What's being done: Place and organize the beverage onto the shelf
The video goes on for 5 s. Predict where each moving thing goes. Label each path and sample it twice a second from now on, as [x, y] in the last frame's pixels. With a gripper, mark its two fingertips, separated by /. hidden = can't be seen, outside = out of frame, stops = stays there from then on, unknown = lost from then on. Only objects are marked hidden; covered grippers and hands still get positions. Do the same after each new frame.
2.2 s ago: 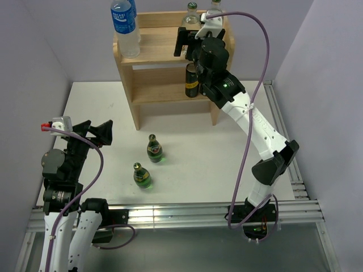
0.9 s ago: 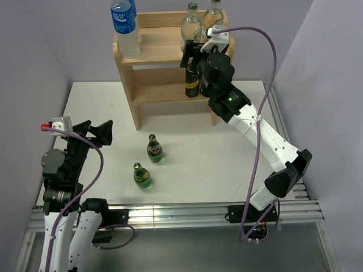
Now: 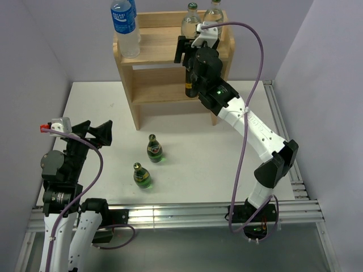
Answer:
robot's left gripper: [89, 121]/[110, 120] [89, 121]/[110, 120] [89, 121]/[110, 120] [89, 121]/[110, 120] [88, 121]/[110, 120] [89, 121]/[110, 120] [99, 124]/[118, 121] [97, 129]/[116, 125] stops
robot's right gripper: [180, 44]/[200, 45] [178, 41]/[202, 43] [179, 47]/[203, 48] [182, 51]/[206, 52] [187, 55]/[212, 56] [190, 87]/[214, 87] [169, 152]/[187, 146] [153, 158]/[171, 152] [149, 156]/[166, 151] [146, 153]/[163, 149] [145, 151]/[162, 147]

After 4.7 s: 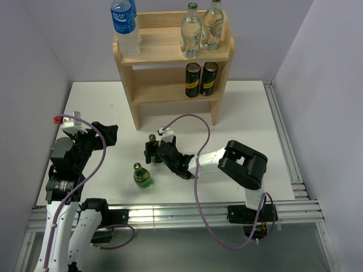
green glass bottle: [154, 150] [156, 149] [156, 149] [155, 141] [154, 111] [151, 92] [146, 91] [141, 89] stops
robot's right gripper: [145, 152]/[162, 147] [146, 150]/[162, 147] [146, 149]/[161, 145] [152, 147]/[167, 142] [140, 113]/[157, 107] [144, 89]/[162, 85] [139, 92]/[155, 88] [130, 91]/[147, 86] [130, 89]/[146, 85] stops

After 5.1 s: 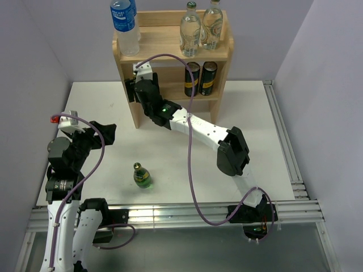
robot's right gripper: [132, 88]/[148, 84] [130, 87]/[150, 83] [132, 87]/[150, 84] [134, 85]/[150, 83] [134, 84]/[151, 83] [134, 85]/[154, 83] [136, 85]/[156, 83] [135, 87]/[155, 84] [136, 91]/[155, 86] [134, 92]/[154, 87] [135, 105]/[156, 98]

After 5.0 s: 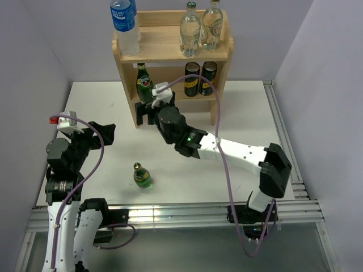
green glass bottle: [142, 176] [142, 176] [142, 176] [142, 176] [141, 176] [141, 175] [142, 173] [144, 166] [153, 136] [163, 98] [161, 93]
robot's right gripper: [135, 107]/[157, 100] [157, 167]/[175, 156] [146, 202]/[161, 187] [134, 189]/[150, 176] [132, 185]/[147, 173] [131, 181]/[147, 170] [131, 179]/[144, 169] [139, 176]/[153, 166] [146, 139]/[162, 131] [154, 98]/[172, 94] [155, 100]/[171, 95]

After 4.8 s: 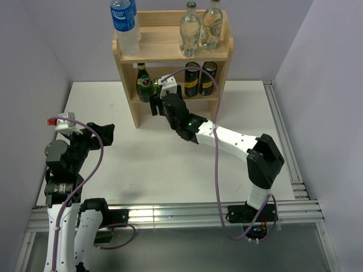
green glass bottle: [161, 97] [163, 85] [165, 83] stops
robot's right gripper: [153, 100]/[170, 95] [159, 96]/[175, 91] [159, 92]/[175, 89] [158, 89]/[175, 86] [158, 84]/[174, 82] [158, 82]/[174, 81] [158, 82]/[174, 81] [156, 81]/[175, 81] [156, 82]/[175, 82] stops

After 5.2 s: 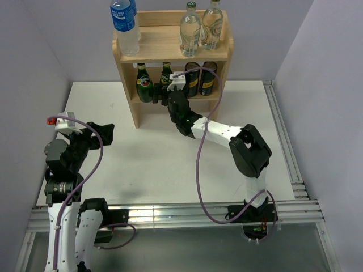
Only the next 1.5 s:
robot's right gripper: [155, 89]/[174, 88] [156, 90]/[175, 89] [157, 102]/[177, 99] [171, 126]/[194, 124]

